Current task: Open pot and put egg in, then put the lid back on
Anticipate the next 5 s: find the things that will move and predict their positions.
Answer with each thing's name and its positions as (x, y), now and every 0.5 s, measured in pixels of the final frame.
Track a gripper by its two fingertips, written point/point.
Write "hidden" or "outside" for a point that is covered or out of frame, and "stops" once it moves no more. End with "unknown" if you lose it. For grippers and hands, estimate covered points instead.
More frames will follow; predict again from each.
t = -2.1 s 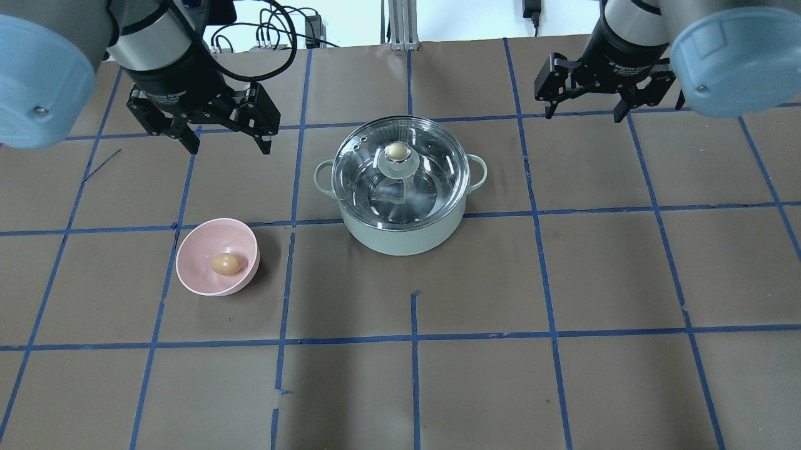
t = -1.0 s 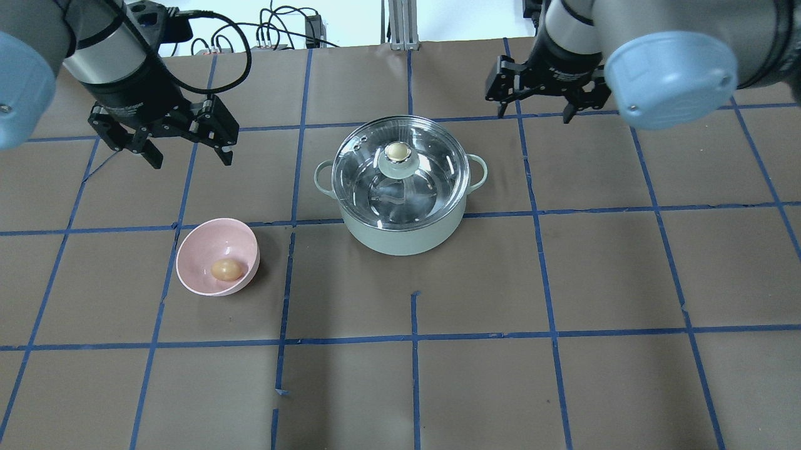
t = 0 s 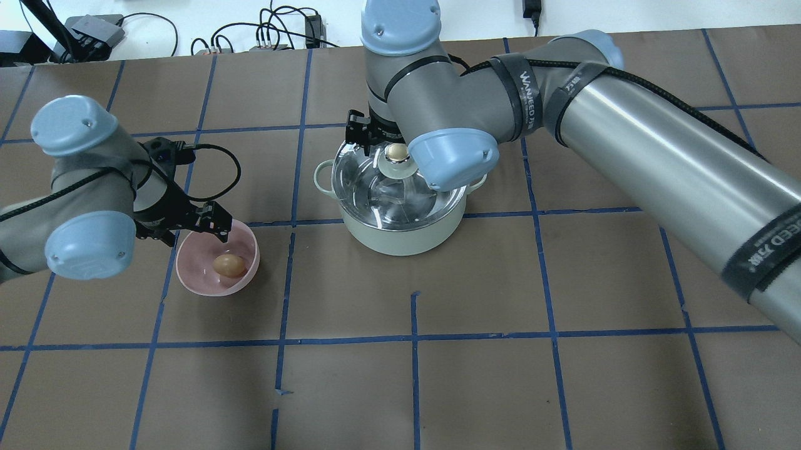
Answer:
glass pot lid: (400, 172) (400, 172) (401, 171) (415, 162) (485, 142) (555, 122) (582, 115) (587, 115) stops
robot's left gripper: (173, 240)/(222, 236) (191, 261)/(238, 256) (195, 265)/(241, 259) (196, 268)/(242, 262) (195, 266)/(240, 260) (198, 267)/(242, 262) (200, 269)/(243, 264) (201, 269)/(243, 264) (202, 271)/(244, 267) (208, 272)/(241, 268) (210, 272)/(240, 268)
robot's right gripper: (372, 149)/(423, 157) (375, 156)/(422, 161) (385, 157)/(413, 160) (390, 146)/(418, 149) (457, 106)/(487, 109) (555, 95)/(588, 95) (572, 94)/(606, 93) (580, 97)/(612, 95) stops

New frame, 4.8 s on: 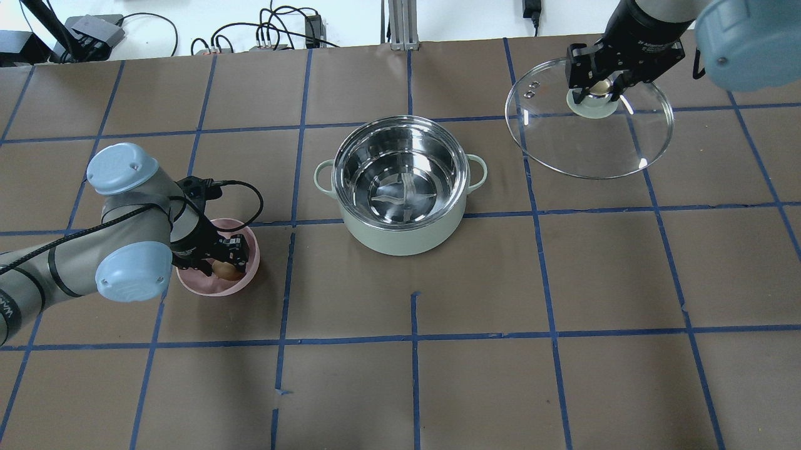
brown egg: (227, 269) (227, 268) (226, 267) (216, 238) (220, 194) (289, 186) (357, 177) (390, 176) (391, 181) (393, 187) (393, 189)
robot's left gripper: (210, 272)/(240, 269) (210, 271)/(240, 268) (209, 268)/(238, 264) (199, 244)/(230, 241) (203, 194)/(238, 191) (299, 151)/(333, 150) (364, 164)/(395, 164) (379, 182)/(409, 182) (380, 187)/(410, 186) (373, 180)/(414, 180) (348, 163)/(399, 162)

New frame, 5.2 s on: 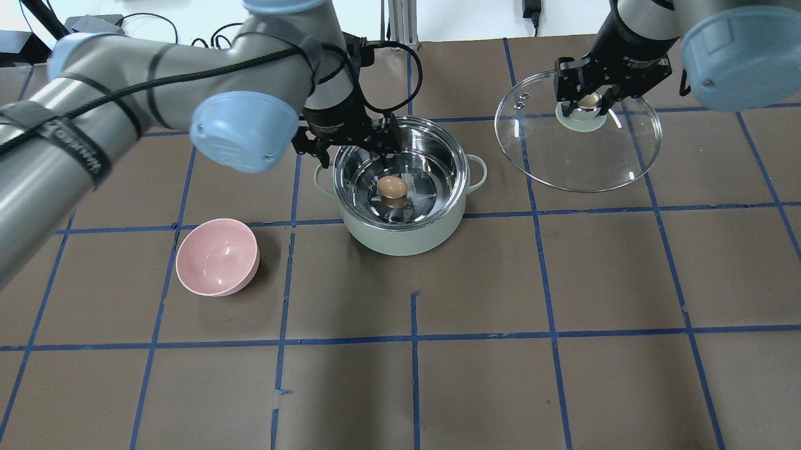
glass pot lid: (578, 130) (494, 141) (421, 157) (397, 167) (397, 168) stops
robot's left gripper: (321, 161)/(376, 161) (217, 162)/(283, 160) (190, 155)/(256, 154) (192, 148)/(257, 147) stops
robot's right gripper: (564, 112)/(596, 112) (485, 117)/(516, 119) (399, 140)/(427, 145) (375, 151)/(403, 156) (377, 152)/(404, 155) (382, 152)/(410, 154) (382, 153)/(410, 154) (383, 154)/(410, 156) (384, 158)/(411, 159) (384, 157)/(414, 158) (386, 143)/(430, 147)

